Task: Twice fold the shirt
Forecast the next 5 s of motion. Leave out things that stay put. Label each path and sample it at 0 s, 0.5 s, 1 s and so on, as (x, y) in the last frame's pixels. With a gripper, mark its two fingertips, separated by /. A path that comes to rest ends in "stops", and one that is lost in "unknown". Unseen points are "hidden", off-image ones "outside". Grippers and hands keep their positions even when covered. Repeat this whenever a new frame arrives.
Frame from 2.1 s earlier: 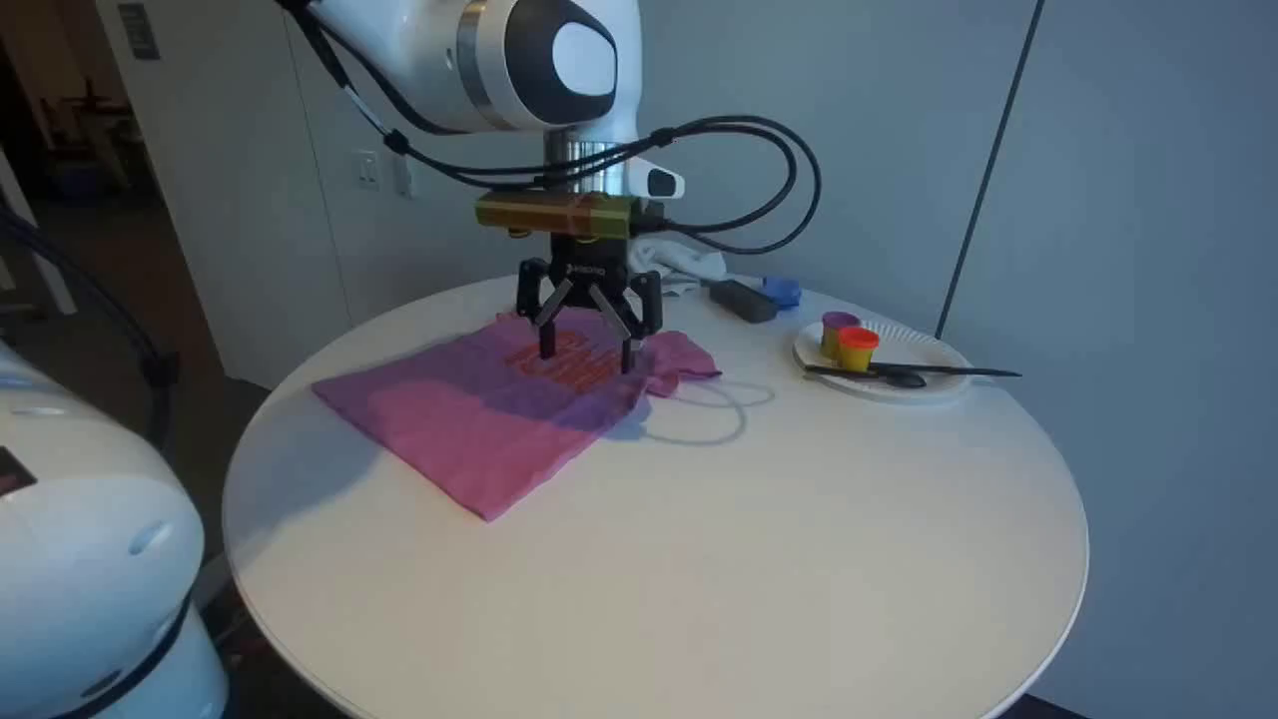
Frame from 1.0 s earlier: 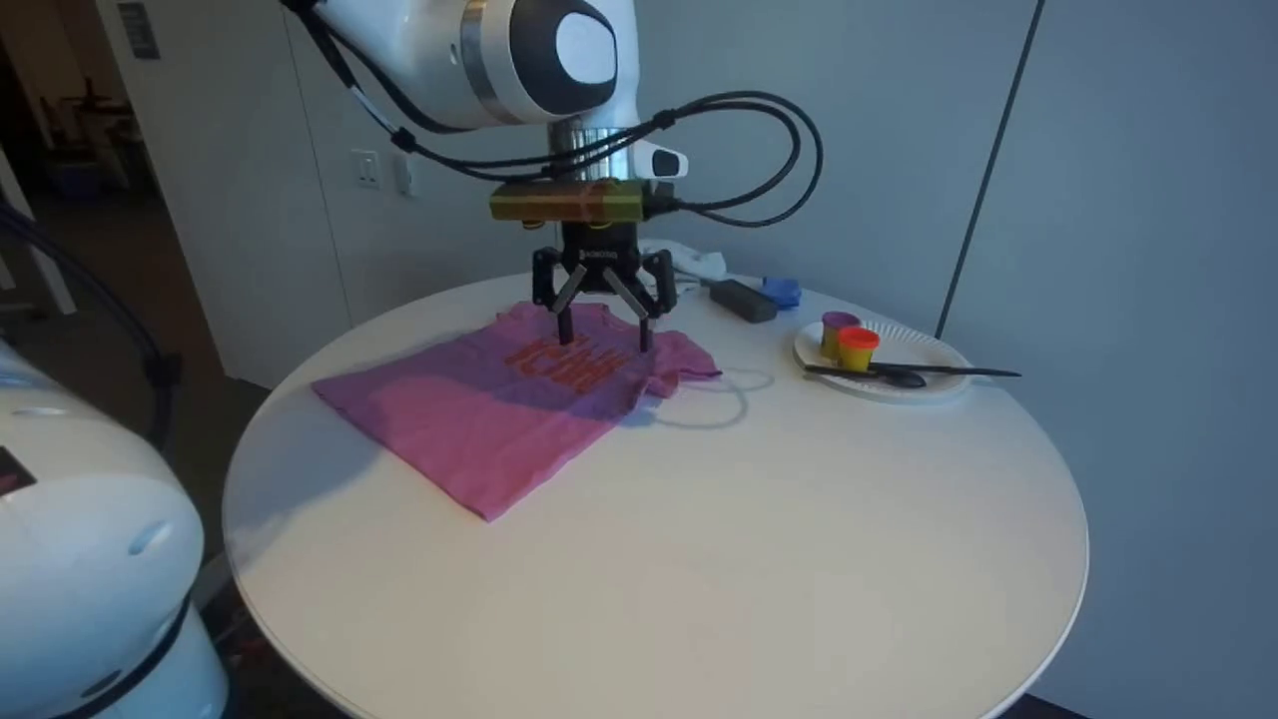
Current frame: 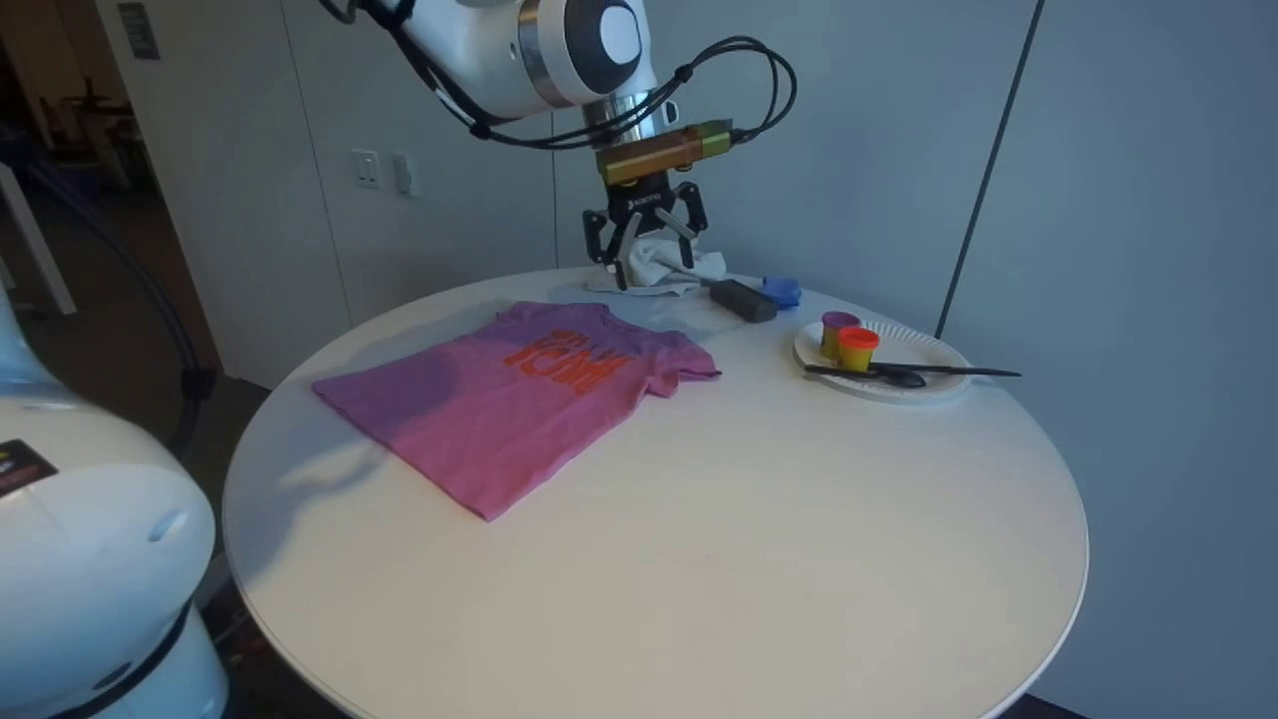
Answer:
pink t-shirt: (511, 395) (511, 395) (511, 395) (511, 395) (511, 395) (511, 395) (511, 395) (523, 389) (544, 377) (563, 371) (584, 367)
gripper: (686, 268)/(626, 289) (662, 261)/(618, 288) (628, 298)/(597, 325) (665, 323)/(640, 353) (655, 309)/(631, 334) (642, 301)/(617, 321) (639, 316)/(613, 335) (638, 321)/(617, 335) (633, 325)/(628, 329) (657, 303)/(654, 305) (687, 265)/(683, 267)

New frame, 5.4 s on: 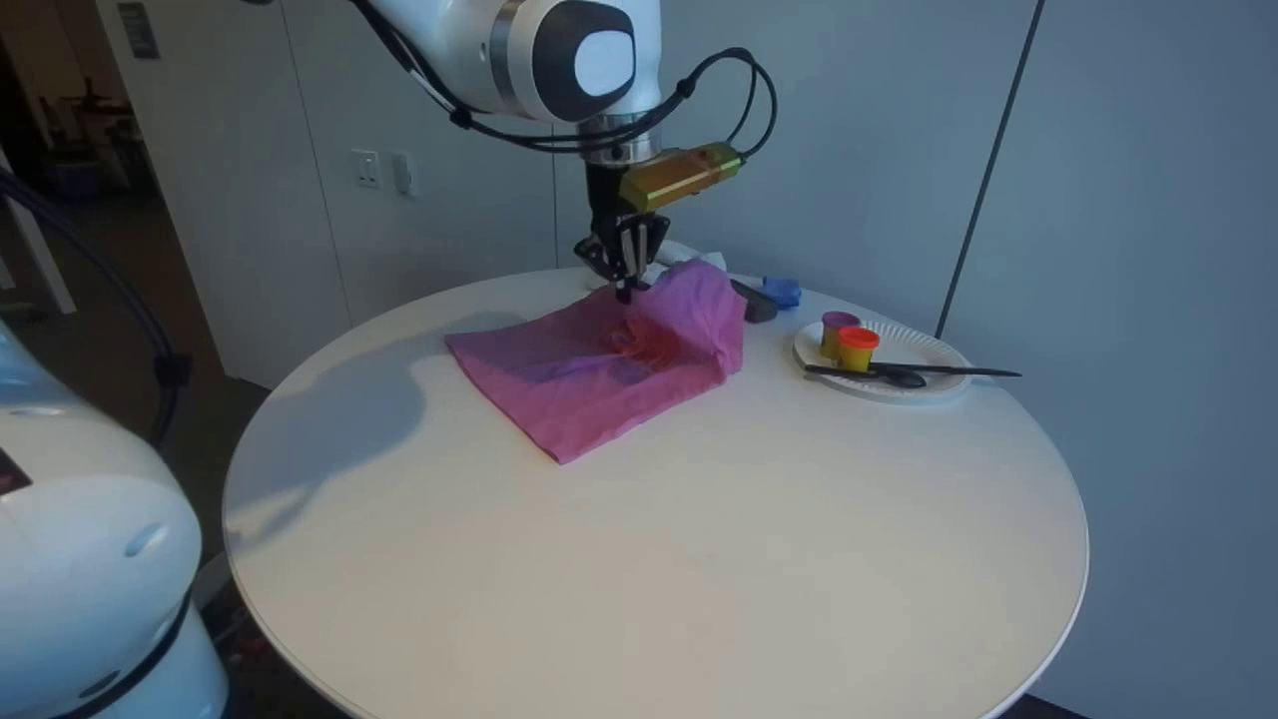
pink t-shirt: (601, 364) (574, 373) (563, 381) (563, 385) (573, 382) (575, 382) (575, 382) (573, 378) (571, 373) (577, 363) (581, 362)
gripper: (628, 301)/(624, 303) (547, 332)/(543, 333) (521, 364)/(516, 365) (531, 380)/(503, 383) (609, 337)/(546, 342) (632, 335)/(559, 334) (670, 384)/(600, 374) (686, 452)/(621, 425) (658, 447)/(615, 412) (703, 419)/(656, 393) (690, 400)/(667, 388)

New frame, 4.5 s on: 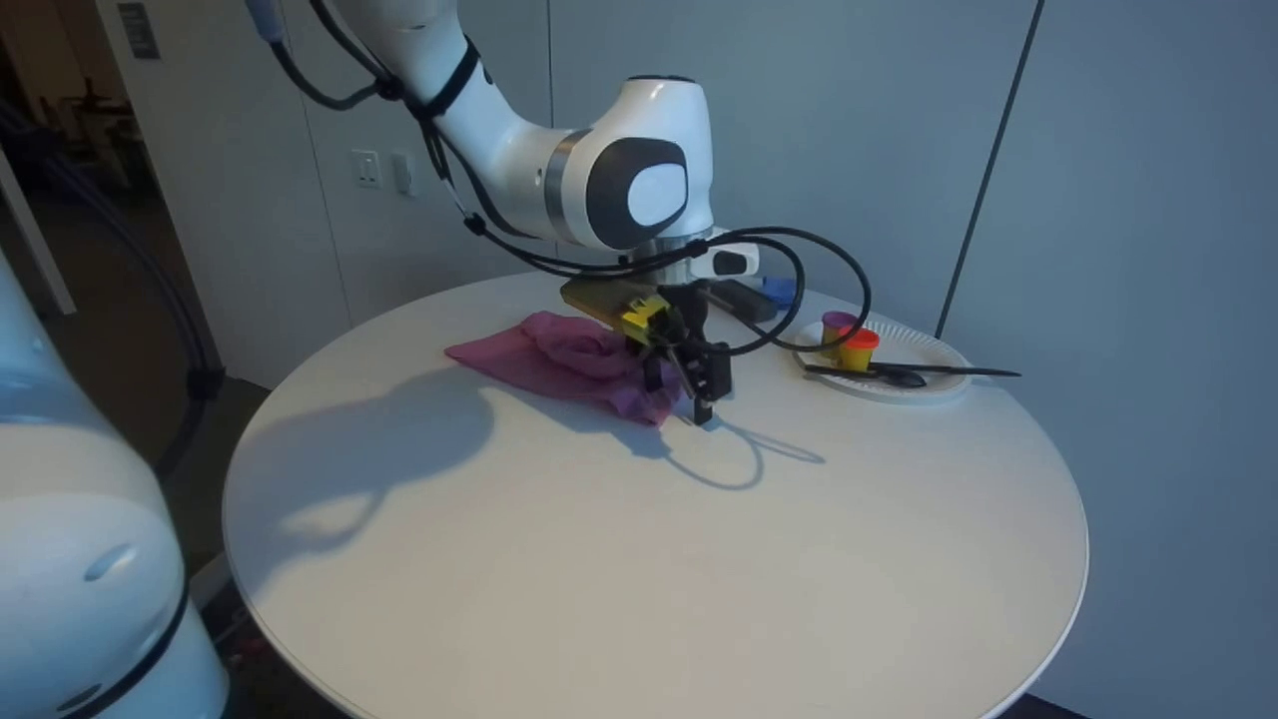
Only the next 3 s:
pink t-shirt: (577, 364) (581, 362) (584, 358) (607, 348) (604, 338) (585, 343) (581, 355)
gripper: (702, 420)/(655, 394) (692, 401)/(667, 388) (673, 390)/(672, 389) (706, 312)/(704, 312) (597, 265)/(595, 265) (538, 300)/(536, 299) (538, 348)/(527, 345)

